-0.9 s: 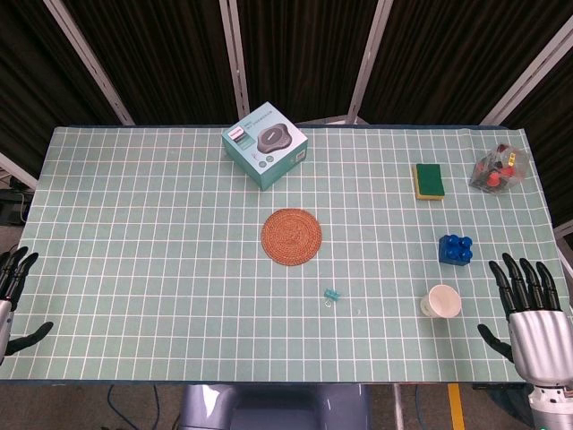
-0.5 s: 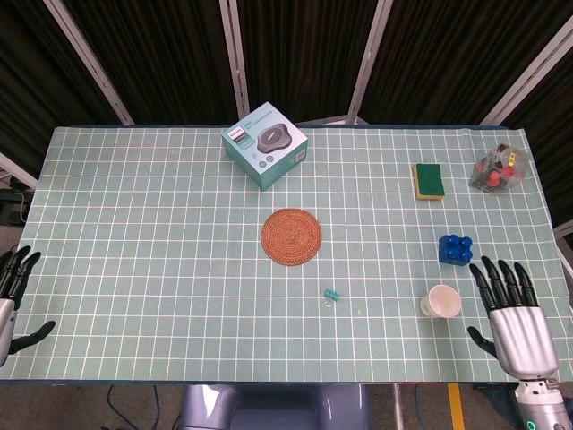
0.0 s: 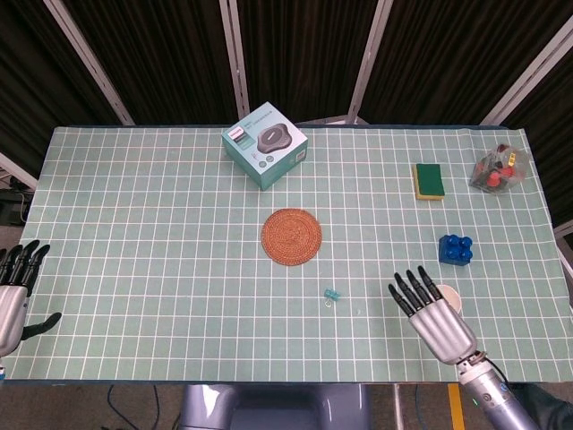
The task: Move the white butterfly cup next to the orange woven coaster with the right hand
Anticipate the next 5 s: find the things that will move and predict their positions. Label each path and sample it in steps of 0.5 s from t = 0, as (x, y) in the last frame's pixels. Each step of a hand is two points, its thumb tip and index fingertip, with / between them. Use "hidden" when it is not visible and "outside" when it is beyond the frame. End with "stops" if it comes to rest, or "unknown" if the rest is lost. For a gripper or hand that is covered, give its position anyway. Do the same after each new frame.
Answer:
white paper cup: (441, 302) (441, 302) (441, 302) (446, 301) (442, 299) (389, 291) (353, 275) (356, 272) (361, 270) (365, 270) (367, 272)
left robot hand: (60, 314)/(48, 245) (64, 314)/(55, 246) (65, 314)/(57, 247) (65, 314)/(58, 246) (68, 314)/(61, 247) (65, 312)/(56, 244) (62, 310)/(52, 242) stops
right robot hand: (417, 321)/(389, 286) (403, 321)/(375, 298) (421, 315)/(402, 289) (432, 314)/(414, 288) (433, 312)/(415, 291) (393, 303)/(373, 276) (358, 286)/(338, 259) (365, 294)/(333, 254) (365, 296)/(333, 265) (352, 296)/(324, 275) (357, 288)/(332, 267)

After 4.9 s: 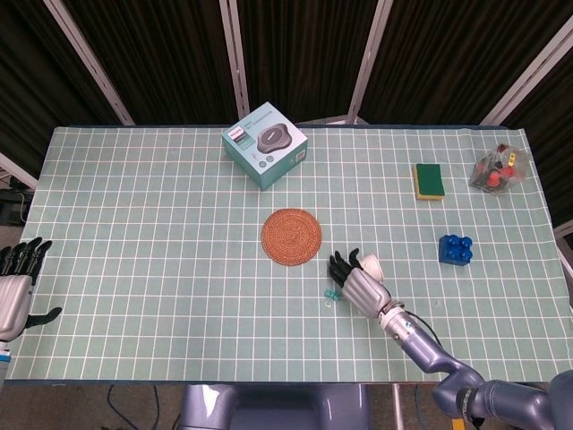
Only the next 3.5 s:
white paper cup: (366, 271) (370, 276) (344, 276) (324, 279) (311, 283) (322, 288) (332, 295) (332, 295)
right robot hand: (356, 288)/(330, 266) (362, 288)/(340, 271) (344, 290)/(321, 261) (321, 293)/(305, 264) (306, 296)/(295, 267) (317, 301)/(304, 268) (330, 313)/(315, 268) (329, 320)/(312, 273)

